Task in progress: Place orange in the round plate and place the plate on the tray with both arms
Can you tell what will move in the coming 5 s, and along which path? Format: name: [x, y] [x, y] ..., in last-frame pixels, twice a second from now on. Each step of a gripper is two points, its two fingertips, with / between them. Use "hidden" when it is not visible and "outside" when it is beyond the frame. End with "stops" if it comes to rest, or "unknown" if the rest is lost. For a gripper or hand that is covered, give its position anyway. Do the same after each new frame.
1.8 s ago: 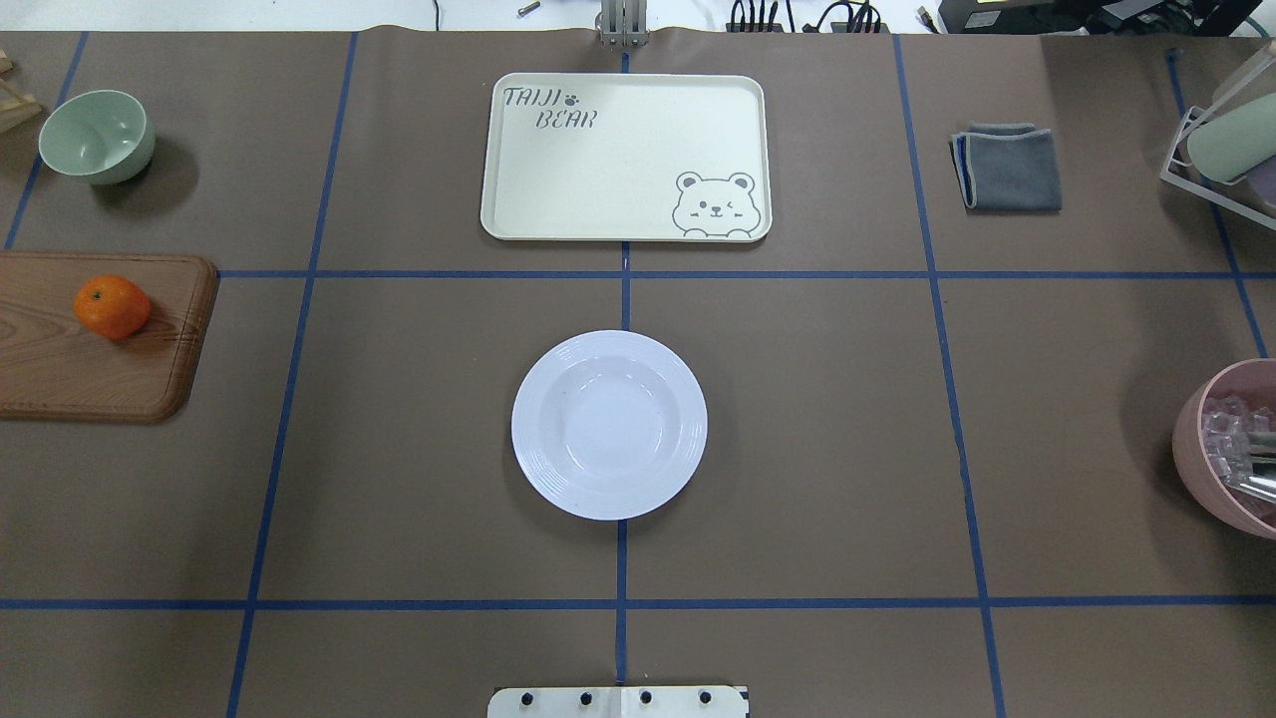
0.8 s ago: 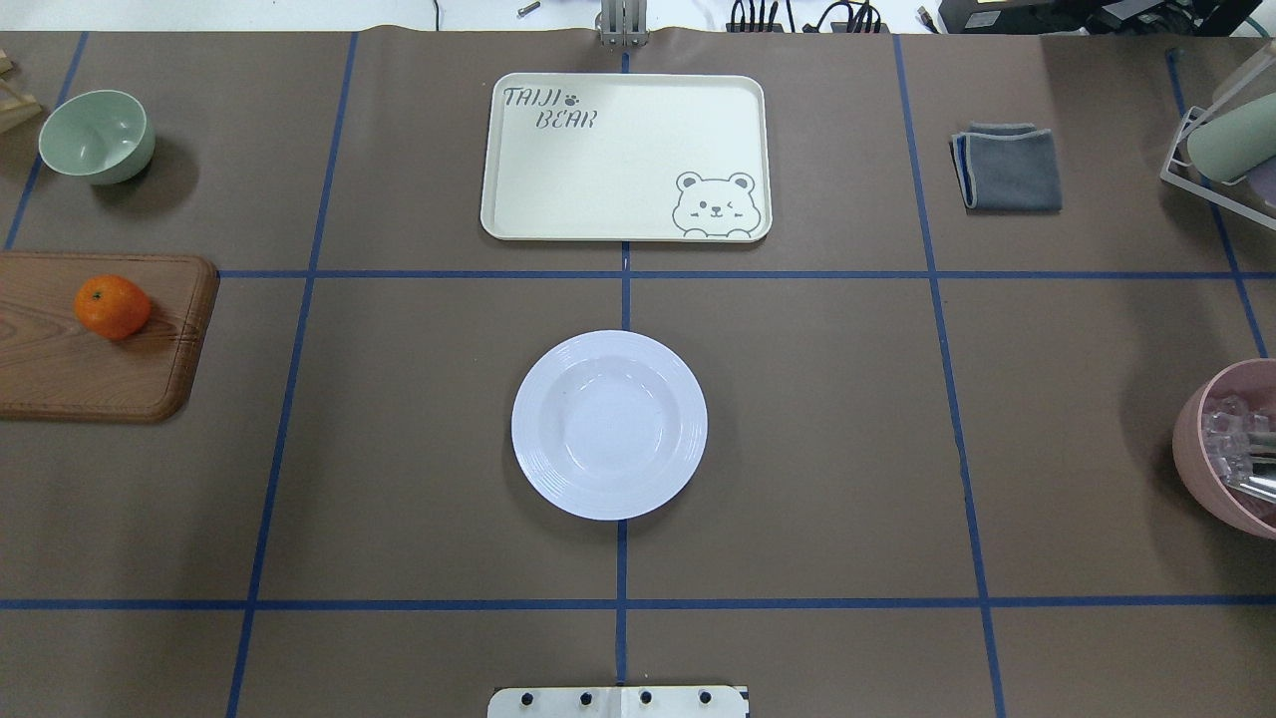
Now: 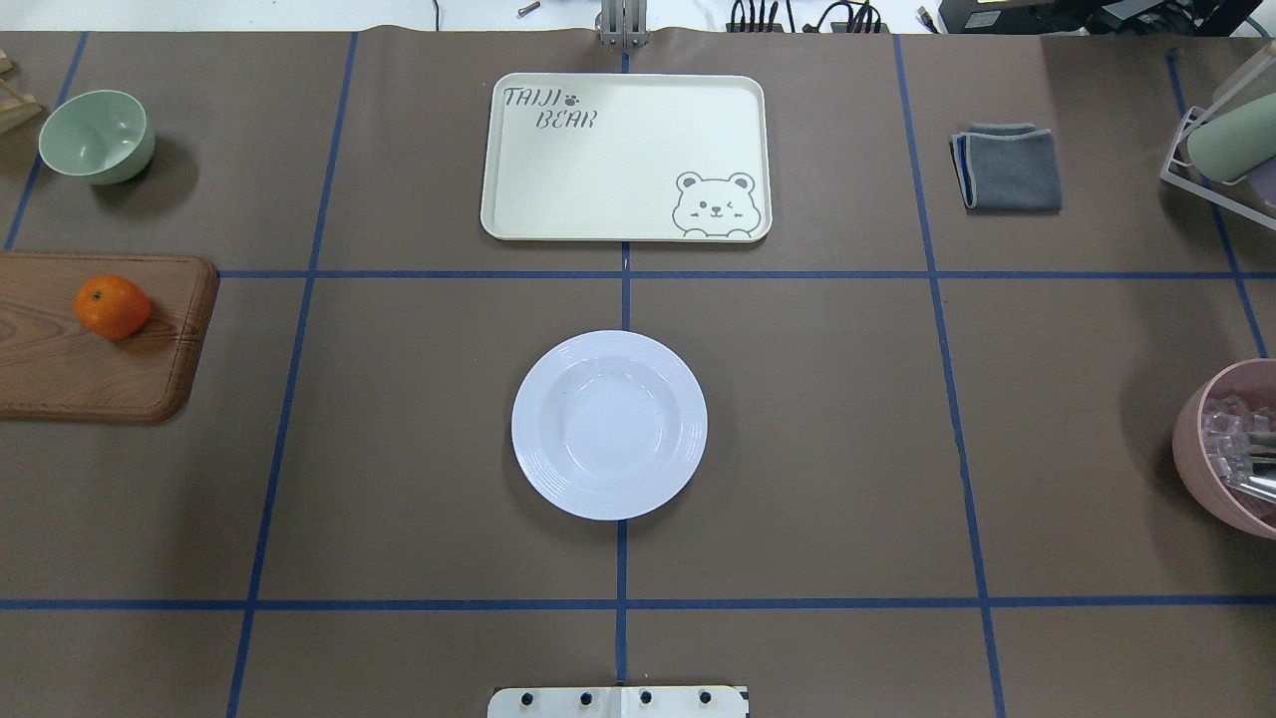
orange: [114, 307] [114, 307] [114, 307] [114, 307] [114, 307] [122, 307] [151, 281] [298, 269] [452, 325] [563, 386] [598, 409]
robot's left gripper: outside outside outside/[69, 245] [54, 272]/[122, 293] [78, 287]/[143, 309] [101, 299]/[154, 319] [137, 274]/[187, 292] [269, 252]/[327, 262] [437, 316]/[500, 319] [535, 383]/[596, 383] [572, 404]/[631, 404]
robot's right gripper: outside outside [1184, 246]/[1269, 245] [1122, 277]/[1205, 274] [1108, 286]/[1191, 281] [1106, 286]/[1189, 281] [1088, 287]/[1169, 281] [1007, 273]/[1087, 278] [911, 265]/[977, 303] [841, 293]/[894, 341] [811, 333]/[861, 378]

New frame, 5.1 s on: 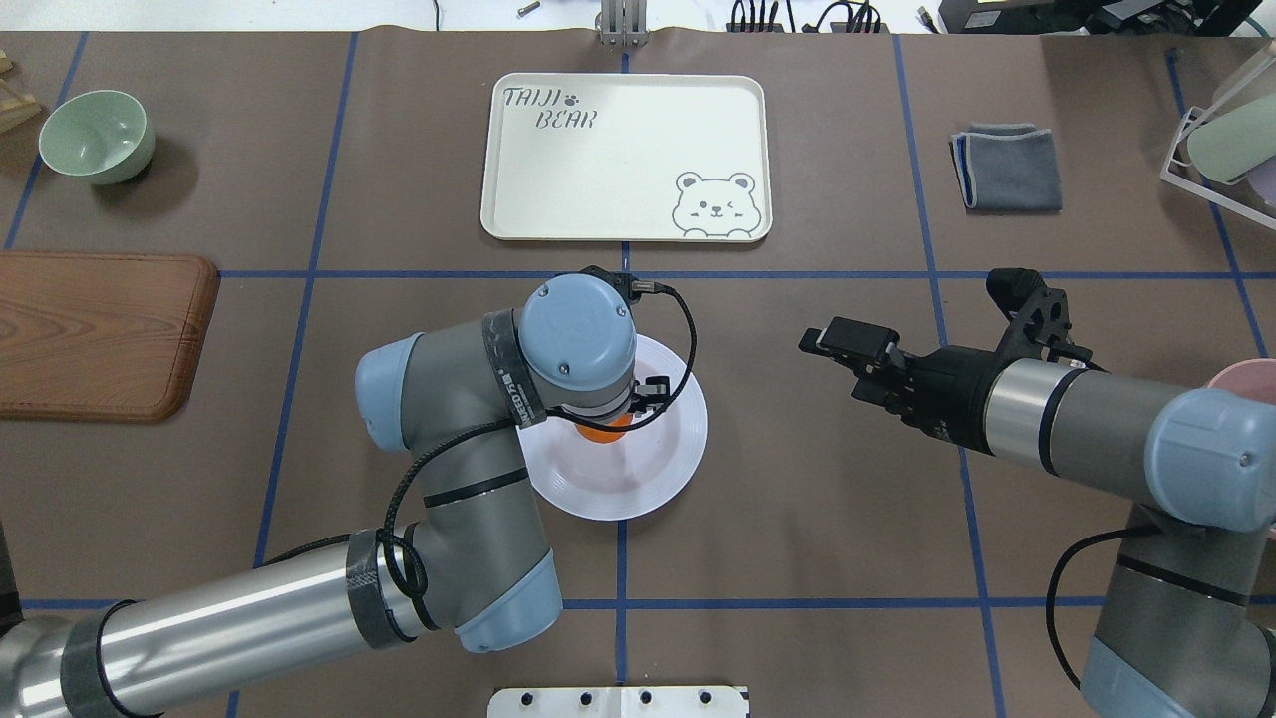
robot's left gripper: [573, 408]/[636, 408] [577, 399]/[655, 400] [436, 299]/[518, 308] [148, 164]/[233, 200] outside outside outside stops
robot's right gripper: [806, 341]/[855, 384] [803, 369]/[849, 410] [780, 398]/[823, 439] [738, 418]/[775, 464] [718, 423]/[754, 469] [707, 429]/[743, 473] [681, 435]/[717, 481] [660, 437]/[693, 481] [662, 443]/[685, 473] [659, 442]/[686, 475] [649, 440]/[679, 475]

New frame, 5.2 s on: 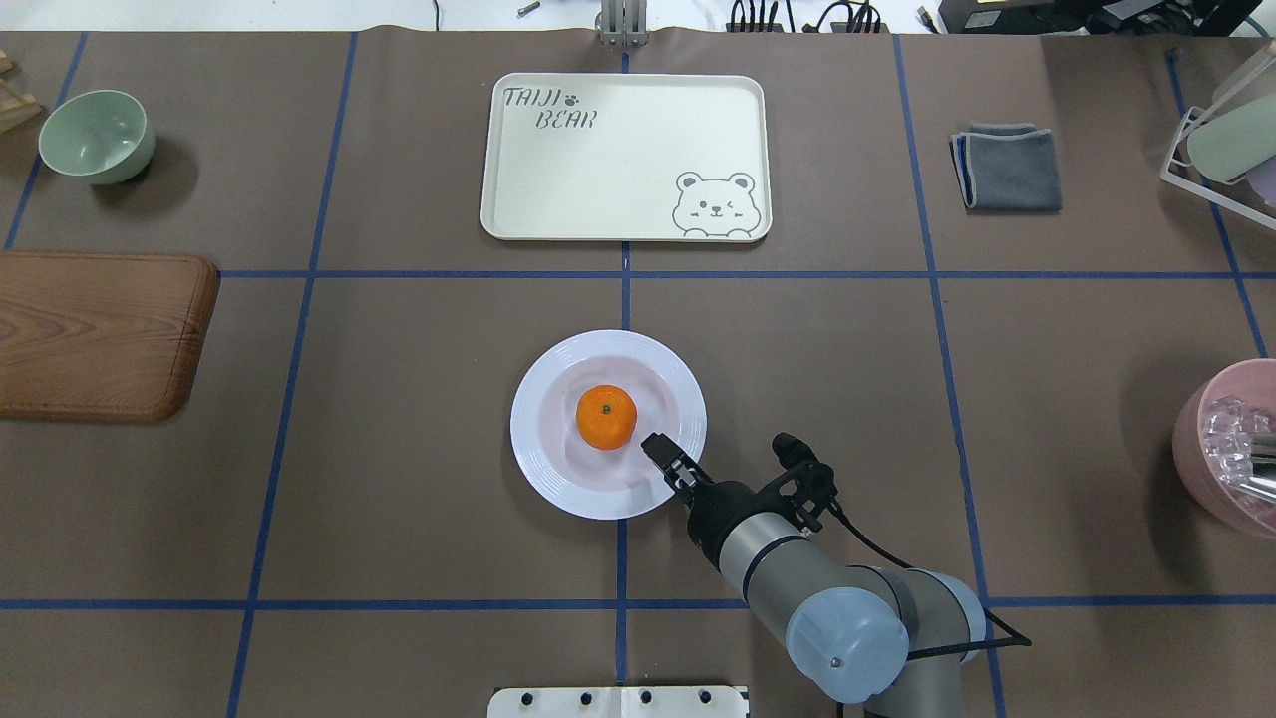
orange: [606, 417] [595, 404] [593, 395] [589, 378] [578, 324] [587, 232] [615, 169] [618, 141] [621, 113] stops
white round plate: [608, 425] [597, 412] [596, 403] [594, 390] [587, 351] [594, 258] [618, 191] [615, 160] [613, 128] stops
robot's right gripper: [651, 441]/[678, 473] [659, 447]/[669, 459] [660, 435]/[664, 442] [656, 415]/[657, 418] [651, 382]/[652, 385] [662, 289]/[663, 293] [670, 214]/[671, 217] [646, 147]/[646, 151] [640, 143]/[641, 147] [618, 162]/[628, 193] [624, 185]/[673, 239]

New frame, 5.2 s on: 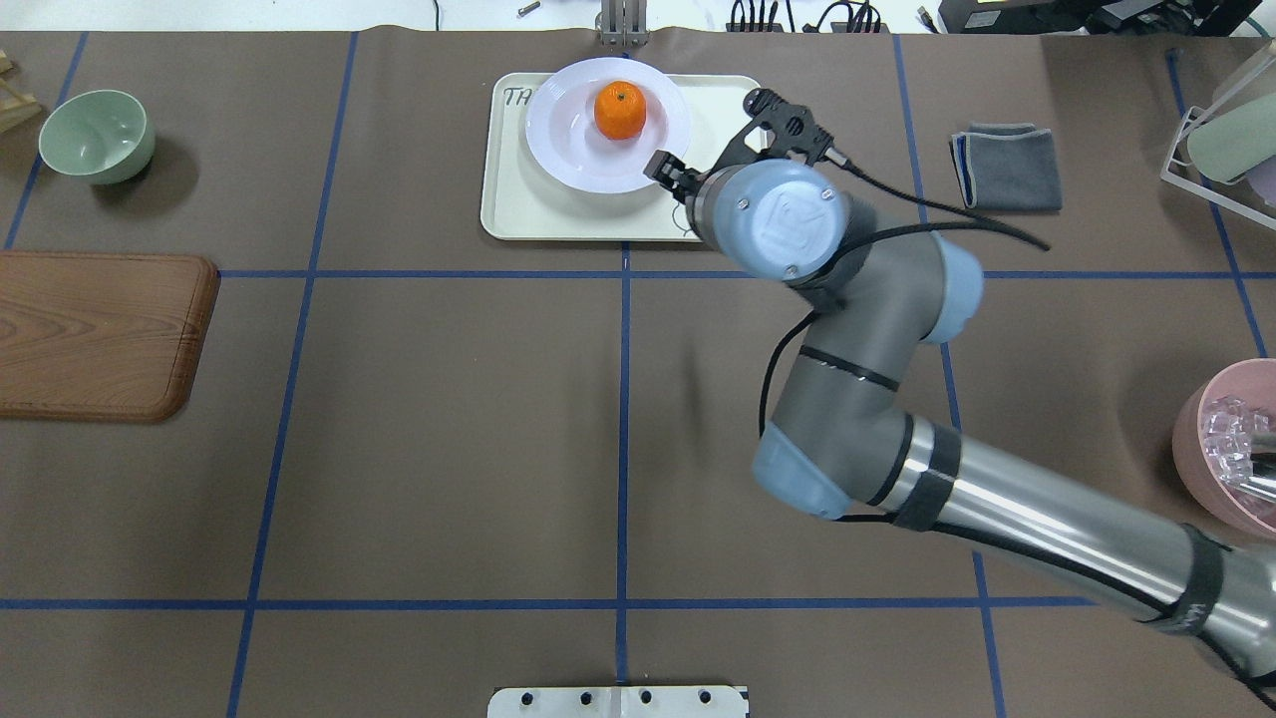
robot's right gripper: [673, 182]/[736, 226] [854, 167]/[934, 181] [1164, 170]/[1248, 156] outside outside outside outside outside stops

